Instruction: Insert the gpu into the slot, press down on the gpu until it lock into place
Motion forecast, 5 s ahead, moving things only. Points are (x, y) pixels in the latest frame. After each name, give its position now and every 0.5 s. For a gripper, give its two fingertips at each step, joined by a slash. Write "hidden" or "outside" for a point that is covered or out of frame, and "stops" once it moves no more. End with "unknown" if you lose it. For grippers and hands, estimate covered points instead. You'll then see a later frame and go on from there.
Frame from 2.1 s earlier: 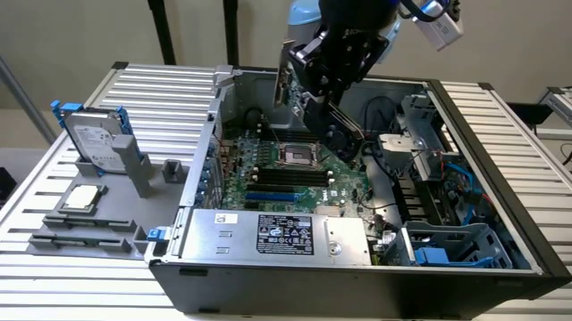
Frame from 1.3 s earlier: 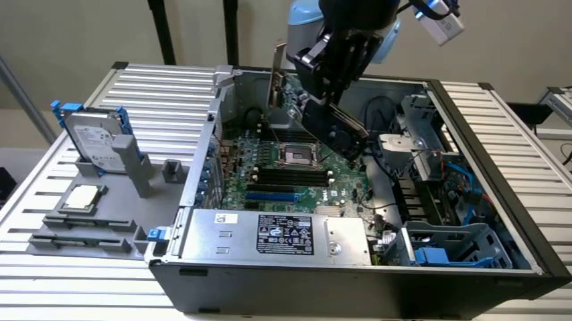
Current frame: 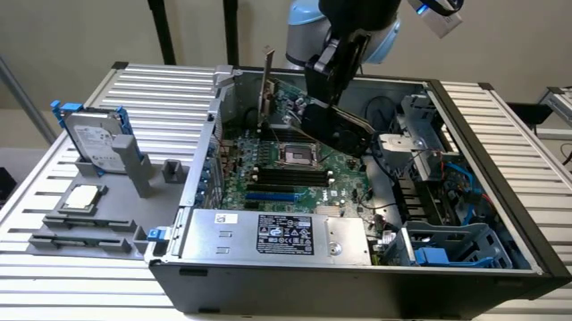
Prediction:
graphics card with black cooler: (316, 117) (314, 117) (313, 117) (312, 117) (310, 119) (305, 123) (299, 129) (292, 134) (288, 138) (284, 143) (281, 147)
gripper: (325, 110)/(319, 116) (324, 111)/(320, 117) (323, 111)/(319, 118) (321, 109)/(318, 117) (320, 111)/(318, 119) (318, 115)/(317, 123) (312, 120)/(311, 128) (301, 125)/(301, 133) (295, 129)/(295, 137) (293, 133)/(292, 141) (289, 137)/(288, 145)

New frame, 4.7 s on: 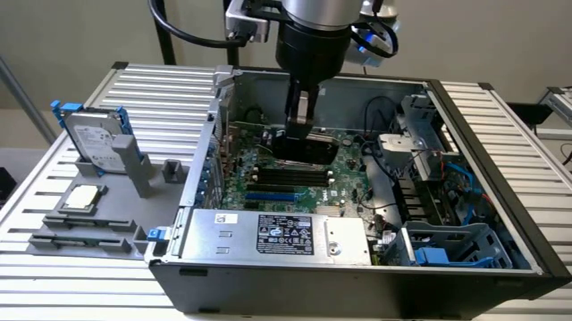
graphics card with black cooler: (282, 144) (279, 149) (277, 153) (275, 158) (275, 163) (274, 168) (272, 171) (270, 174) (269, 176) stops
gripper: (291, 134)/(291, 143) (287, 139)/(287, 147) (285, 144)/(285, 152) (284, 150)/(284, 158) (284, 154)/(283, 163) (283, 158)/(283, 167) (281, 162)/(281, 171) (280, 166)/(279, 174) (279, 169)/(279, 177) (278, 171)/(278, 179) (276, 172)/(275, 180)

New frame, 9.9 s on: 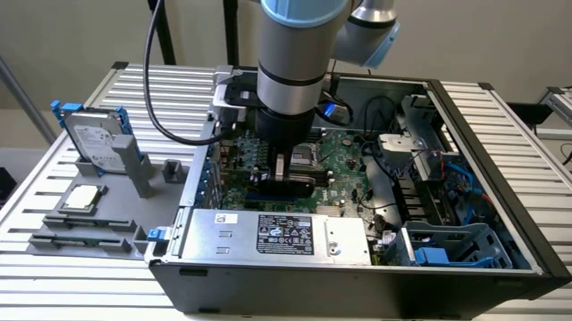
gripper: (275, 176)/(274, 184) (274, 176)/(274, 184) (274, 177)/(273, 185) (273, 179)/(273, 186) (273, 180)/(273, 188) (273, 181)/(272, 189) (273, 180)/(272, 189) (273, 171)/(273, 183) (272, 164)/(272, 176) (268, 167)/(268, 171) (268, 170)/(268, 170)

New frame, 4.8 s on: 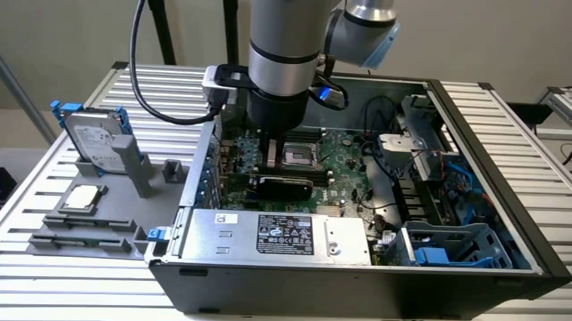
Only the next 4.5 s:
gripper: (268, 169)/(268, 169) (267, 171)/(267, 171) (267, 174)/(267, 174) (266, 175)/(266, 175) (267, 172)/(267, 172) (267, 166)/(267, 166) (261, 165)/(261, 166) (255, 165)/(255, 166) (252, 167)/(252, 167) (248, 169)/(248, 169)

